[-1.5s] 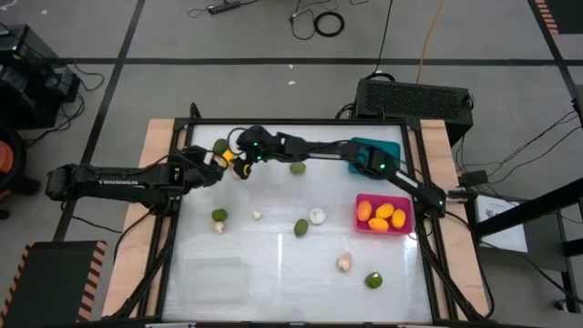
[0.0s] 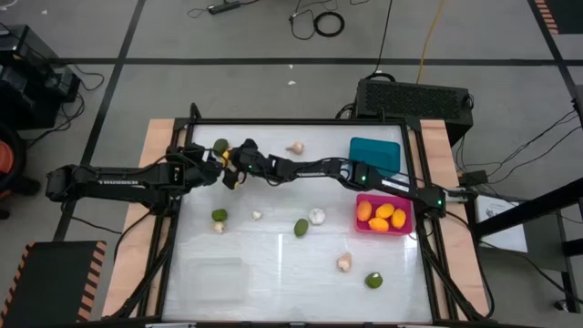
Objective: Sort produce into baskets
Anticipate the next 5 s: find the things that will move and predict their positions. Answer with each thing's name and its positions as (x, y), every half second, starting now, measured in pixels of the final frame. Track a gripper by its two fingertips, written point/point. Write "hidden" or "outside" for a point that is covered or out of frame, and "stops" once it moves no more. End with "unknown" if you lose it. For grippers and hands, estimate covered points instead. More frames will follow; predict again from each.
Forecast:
yellow mango: (229, 155) (230, 154) (232, 154) (233, 153) (233, 154) (233, 155) hidden (259, 158) stops
robot's right gripper: (219, 165)/(228, 152) (221, 165)/(229, 153) (229, 154)/(238, 143) (228, 154)/(239, 145) (231, 156)/(242, 147) (234, 154)/(245, 146) (253, 153)/(262, 146) (253, 151)/(260, 141) (264, 156)/(264, 140) stops

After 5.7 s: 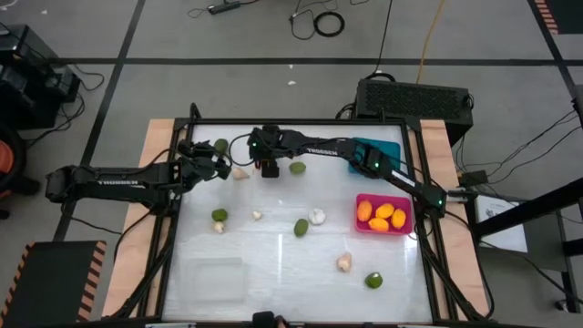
yellow mango: (261, 162) hidden hidden hidden (364, 218) (372, 224) (370, 219) (368, 213) (366, 215) (366, 218) (368, 220)
robot's left gripper: (210, 141)/(224, 149) (210, 141)/(224, 150) (212, 142)/(225, 151) (217, 147)/(230, 157) (228, 150)/(240, 161) (232, 153)/(243, 163) (238, 156)/(247, 167) (242, 159)/(251, 172) (243, 159)/(251, 172) (243, 159)/(251, 171) (258, 176)/(261, 189)
robot's right gripper: (265, 159)/(265, 146) (263, 159)/(263, 150) (300, 173)/(302, 163) (335, 184)/(339, 174) (371, 217)/(378, 208) (377, 228)/(386, 216) (375, 231)/(386, 217) (378, 222)/(387, 210) (386, 216)/(387, 216) (380, 219)/(380, 219) (362, 201)/(362, 201)

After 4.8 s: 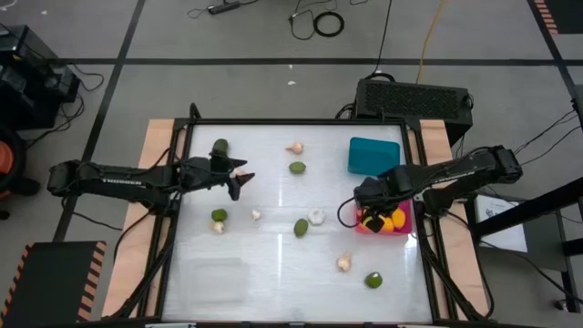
oval green avocado: (301, 227) (301, 227) (301, 227) (301, 227) (301, 227) (299, 227) (285, 233) (247, 257) (216, 278) (216, 282) (215, 283)
robot's left gripper: (248, 163)/(255, 174) (281, 193)/(284, 208) (308, 215)/(311, 231) (301, 212)/(308, 226) (300, 220)/(306, 234) (300, 221)/(306, 233) (288, 227)/(290, 237) (221, 263)/(221, 275) (220, 271)/(219, 284) (228, 262)/(226, 279) (219, 209)/(227, 222)
robot's right gripper: (379, 209)/(379, 209) (338, 206)/(338, 206) (331, 215)/(331, 215) (331, 217)/(331, 217) (330, 214)/(330, 214) (329, 212)/(329, 212) (329, 212)/(329, 212) (329, 211)/(329, 211) (329, 210)/(329, 210) (329, 209)/(329, 209) (327, 205)/(327, 205)

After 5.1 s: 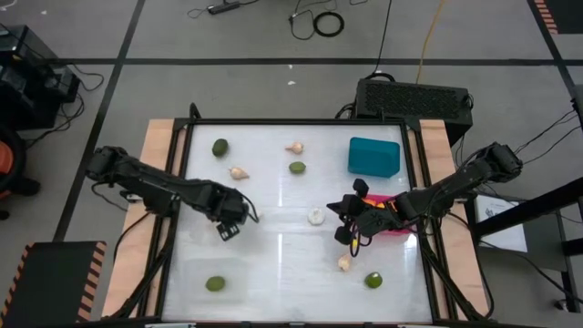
round green avocado: hidden hidden hidden hidden hidden hidden (227, 272) (229, 275) (232, 282) stops
robot's left gripper: (220, 210)/(227, 223) (213, 206)/(220, 219) (214, 208)/(220, 220) (216, 210)/(221, 221) (233, 211)/(236, 220) (231, 254)/(231, 266) (230, 267)/(229, 280) (229, 268)/(229, 280) (231, 267)/(230, 283) (252, 224)/(253, 240) (295, 174)/(295, 189)
robot's right gripper: (327, 205)/(327, 205) (327, 205)/(327, 205) (327, 205)/(327, 205) (327, 205)/(327, 205) (327, 205)/(327, 205) (327, 206)/(327, 206) (326, 206)/(326, 206) (326, 206)/(326, 206) (325, 206)/(325, 206) (324, 206)/(324, 206) (325, 223)/(325, 223)

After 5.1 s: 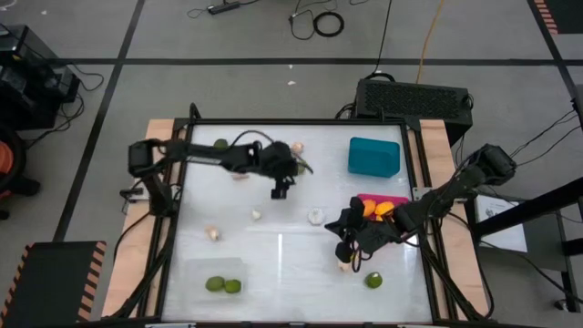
light green avocado: (297, 168) (297, 168) (297, 169) (297, 171) (292, 178) (265, 207) (234, 244) (231, 259) (230, 271) stops
robot's left gripper: (295, 169)/(295, 183) (301, 158)/(301, 171) (297, 164)/(298, 176) (297, 167)/(298, 179) (298, 172)/(299, 179) (263, 204)/(261, 210) (229, 251)/(227, 261) (231, 260)/(228, 271) (229, 261)/(226, 278) (248, 224)/(250, 242) (230, 156)/(236, 170)

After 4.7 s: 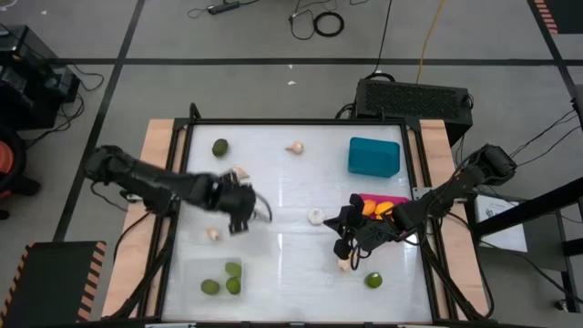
dark green avocado: (220, 148) hidden (220, 148) (220, 148) (220, 149) (221, 150) (232, 161) (240, 185) (228, 246) (221, 298) (223, 290)
robot's left gripper: (245, 195)/(249, 211) (215, 146)/(226, 156) (214, 138)/(226, 145) (216, 143)/(227, 150) (217, 145)/(227, 153) (218, 150)/(226, 156) (223, 152)/(231, 158) (244, 185)/(246, 193) (236, 256)/(232, 270) (227, 296)/(221, 312) (227, 292)/(225, 307)
robot's right gripper: (324, 222)/(324, 222) (324, 222)/(324, 222) (324, 222)/(324, 222) (324, 222)/(324, 222) (324, 222)/(324, 222) (324, 222)/(324, 222) (324, 222)/(324, 222) (324, 222)/(324, 222) (327, 232)/(327, 232) (327, 234)/(327, 234) (322, 218)/(322, 218)

